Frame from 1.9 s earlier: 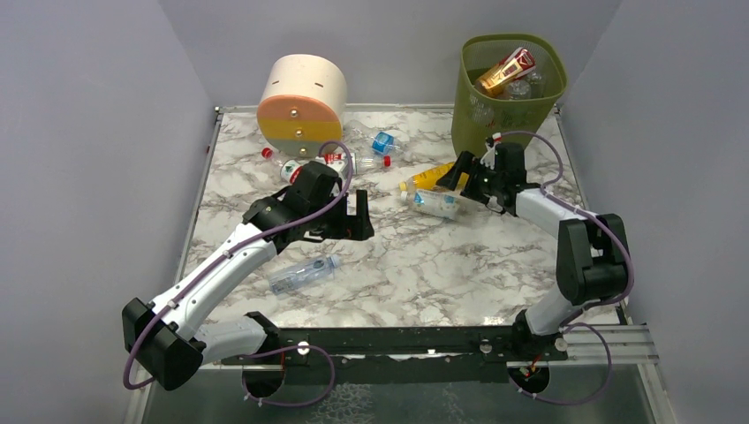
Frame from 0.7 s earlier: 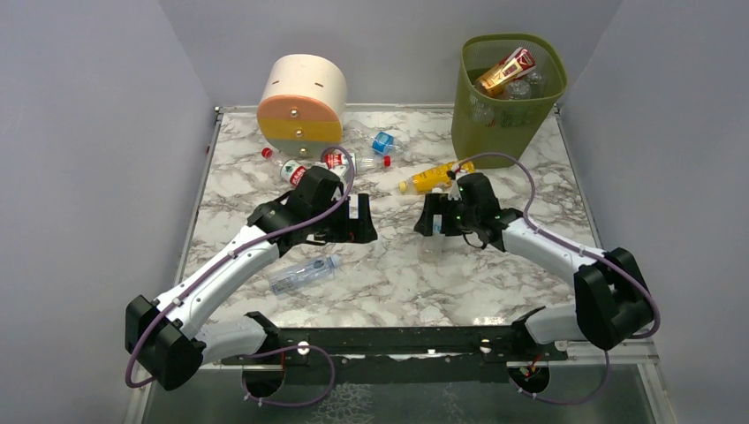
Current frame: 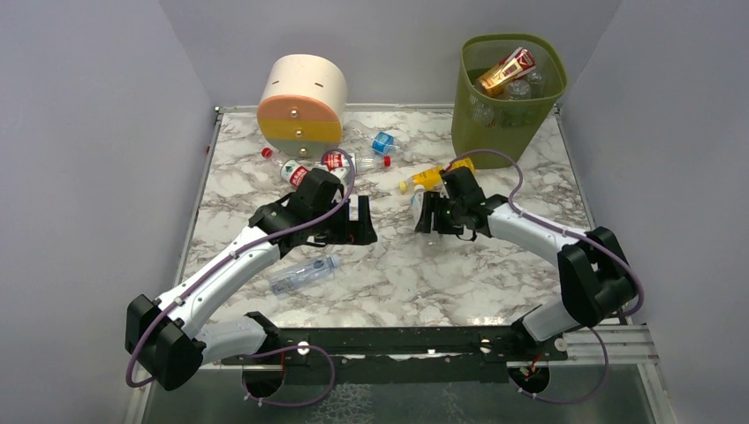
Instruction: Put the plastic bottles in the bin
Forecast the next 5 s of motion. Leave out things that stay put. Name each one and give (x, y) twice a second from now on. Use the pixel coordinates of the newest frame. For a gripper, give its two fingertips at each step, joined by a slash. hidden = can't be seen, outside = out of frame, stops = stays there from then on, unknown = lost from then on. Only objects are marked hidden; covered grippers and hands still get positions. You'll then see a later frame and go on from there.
clear bottle with white cap: (426, 216) (425, 157) (466, 77) (499, 51) (497, 46) (483, 57) stops
yellow bottle: (438, 177) (438, 177) (438, 177) (438, 177) (438, 177) (438, 177) (438, 177) (438, 177) (438, 177) (441, 186) (436, 200)
right gripper: (417, 231)/(440, 232) (416, 171)/(440, 177) (454, 88)/(481, 103) (486, 57)/(514, 76) (487, 47)/(515, 67) (486, 47)/(515, 71) (485, 85)/(515, 105) (446, 140)/(478, 152) (424, 148)/(450, 157) (424, 164)/(449, 170) (426, 186)/(450, 190)

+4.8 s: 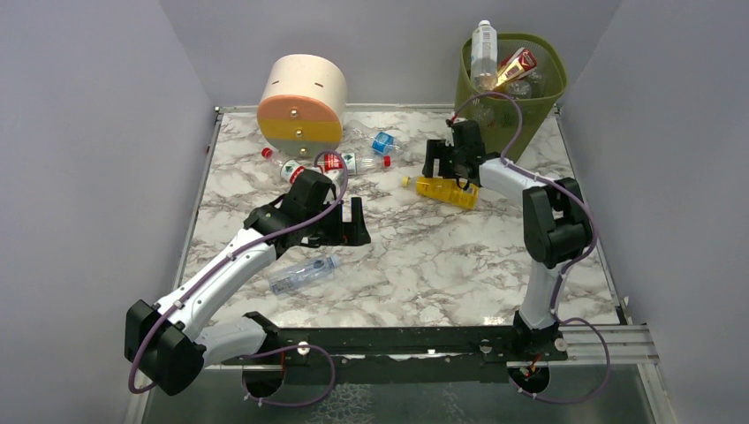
yellow bottle: (442, 191) (427, 215) (418, 225) (416, 213) (442, 112) (506, 47) (535, 45) (537, 63) stops
right gripper: (425, 175)/(449, 178) (428, 205)/(451, 207) (410, 237)/(432, 237) (408, 238)/(429, 237) (429, 145)/(453, 154) (486, 73)/(512, 90) (515, 58)/(540, 76) (522, 65)/(548, 83) (541, 65)/(565, 85) (565, 69)/(586, 90) (562, 86)/(579, 106)

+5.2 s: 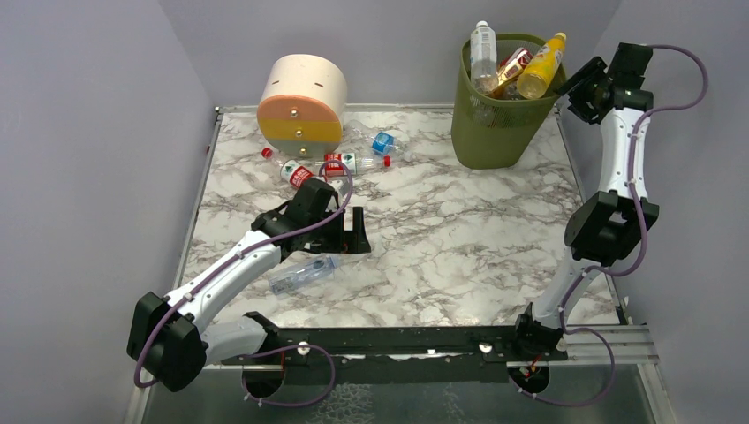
clear bottle with white cap: (483, 59) (479, 66) (472, 83) (469, 92) (467, 107) (469, 102) stops
yellow bottle: (542, 67) (536, 68) (529, 75) (525, 79) (522, 92) (522, 102) stops
green mesh bin: (507, 101) (499, 102) (493, 113) (490, 119) (491, 130) (494, 134) stops
gold and red bottle: (508, 71) (504, 74) (497, 83) (491, 88) (490, 99) (494, 103) stops
left gripper: (371, 251)/(358, 207) (372, 248)/(359, 205) (372, 248)/(359, 205) (372, 248)/(359, 205) (373, 248)/(358, 205) (373, 248)/(358, 205) (377, 206)/(364, 164) (389, 164)/(376, 126) (406, 129)/(390, 97) (405, 126)/(391, 100) (406, 130)/(395, 108)
right gripper: (558, 91)/(572, 110) (552, 90)/(565, 104) (547, 94)/(559, 104) (543, 99)/(556, 108) (541, 101)/(559, 114) (544, 89)/(566, 106) (507, 86)/(537, 106) (480, 105)/(513, 124) (466, 137)/(499, 152) (464, 145)/(497, 160) (462, 154)/(495, 168)

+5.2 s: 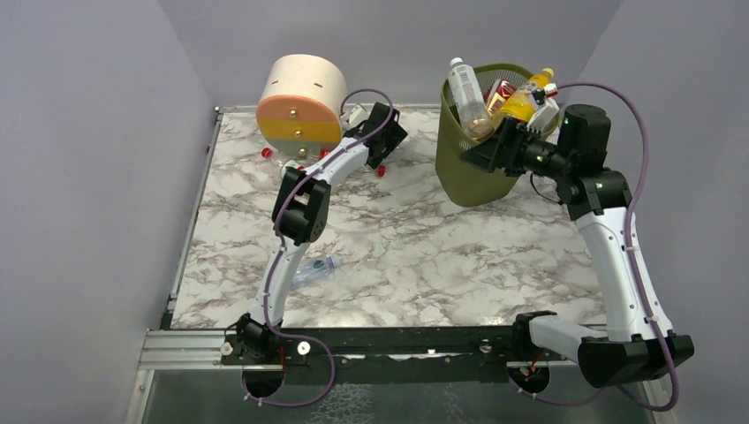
clear bottle with blue label: hidden hidden hidden hidden hidden (373, 148) (372, 148) (369, 150) (363, 148) (403, 83) (477, 40)
clear bottle with red cap: (349, 164) (339, 173) (336, 179) (329, 187) stops
left gripper: (406, 135)/(397, 112) (401, 142)/(393, 118) (397, 167)/(391, 140) (400, 177)/(395, 145) (401, 166)/(396, 132) (397, 153)/(395, 117) (396, 153)/(396, 118) (390, 153)/(391, 121) (382, 152)/(379, 120) (414, 106)/(402, 76) (486, 64)/(453, 35)
right gripper: (461, 157)/(494, 171) (461, 160)/(494, 176) (463, 164)/(496, 181) (464, 166)/(497, 183) (464, 168)/(496, 184) (461, 169)/(493, 183) (458, 169)/(490, 182) (459, 167)/(491, 181) (467, 160)/(499, 177) (505, 142)/(538, 180) (508, 138)/(540, 174)

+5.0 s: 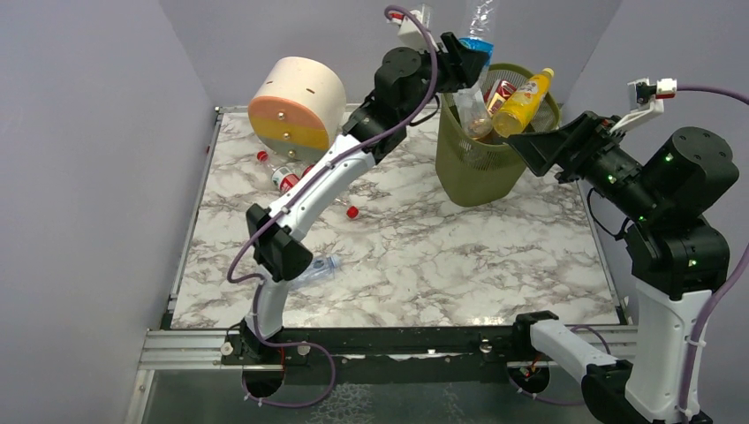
clear bottle with white cap: (469, 100) (471, 100) (475, 100) (474, 100) (473, 100) (477, 94) (482, 88) stops
clear bottle with blue label: (476, 40) (492, 44) (497, 43) (489, 44) (481, 45) (471, 57) (461, 70) hidden hidden hidden hidden
left gripper: (485, 63)/(452, 34) (500, 68)/(466, 47) (508, 67)/(472, 54) (503, 67)/(465, 52) (497, 67)/(459, 50) (489, 74)/(454, 53) (478, 84)/(448, 58) (461, 97)/(436, 67) (416, 110)/(398, 76) (382, 129)/(370, 94) (363, 154)/(348, 119)
right gripper: (508, 138)/(540, 175) (509, 137)/(539, 172) (508, 138)/(537, 172) (503, 140)/(531, 172) (497, 141)/(524, 171) (495, 142)/(523, 171) (493, 142)/(521, 169) (485, 133)/(510, 158) (444, 132)/(470, 147) (379, 141)/(404, 147) (362, 160)/(386, 160)

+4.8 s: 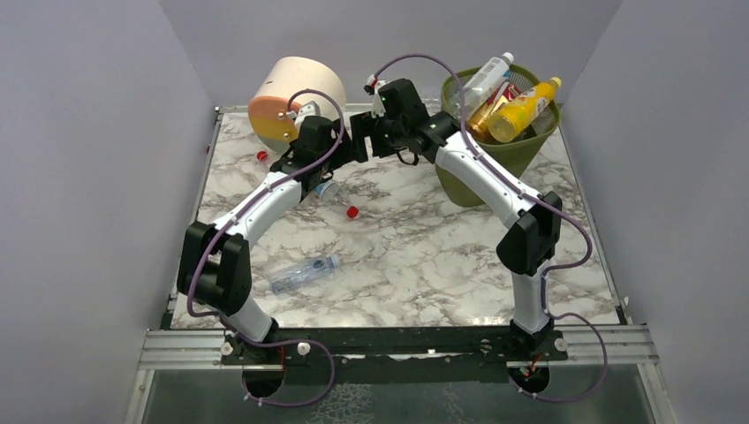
clear bottle with white cap: (480, 87) (480, 87) (480, 87) (491, 87) (503, 88) (521, 89) (533, 89) (535, 89) (540, 88) (552, 87) (568, 88)
yellow bottle: (523, 111) (523, 111) (523, 111) (534, 112) (545, 113) (563, 115) (575, 116) (577, 116) (580, 116) (590, 117) (605, 118)
green mesh bin: (495, 135) (495, 135) (495, 135) (505, 135) (514, 136) (531, 136) (541, 136) (543, 136) (546, 136) (554, 135) (565, 134)
gold and red bottle: (493, 110) (493, 110) (493, 110) (505, 110) (517, 110) (536, 110) (548, 110) (550, 110) (553, 110) (563, 110) (578, 110)
left gripper: (357, 155)/(344, 119) (374, 152)/(357, 117) (358, 144)/(341, 109) (366, 142)/(343, 109) (374, 141)/(346, 109) (378, 145)/(348, 114) (377, 153)/(350, 121) (376, 169)/(351, 136) (377, 178)/(353, 145) (379, 184)/(355, 150) (379, 185)/(356, 151)
right gripper: (357, 159)/(380, 156) (371, 162)/(398, 167) (389, 127)/(410, 145) (401, 142)/(422, 153) (413, 158)/(434, 161) (429, 169)/(450, 171) (435, 148)/(454, 152) (417, 118)/(435, 124) (426, 119)/(443, 125) (443, 122)/(460, 128) (454, 119)/(470, 126)

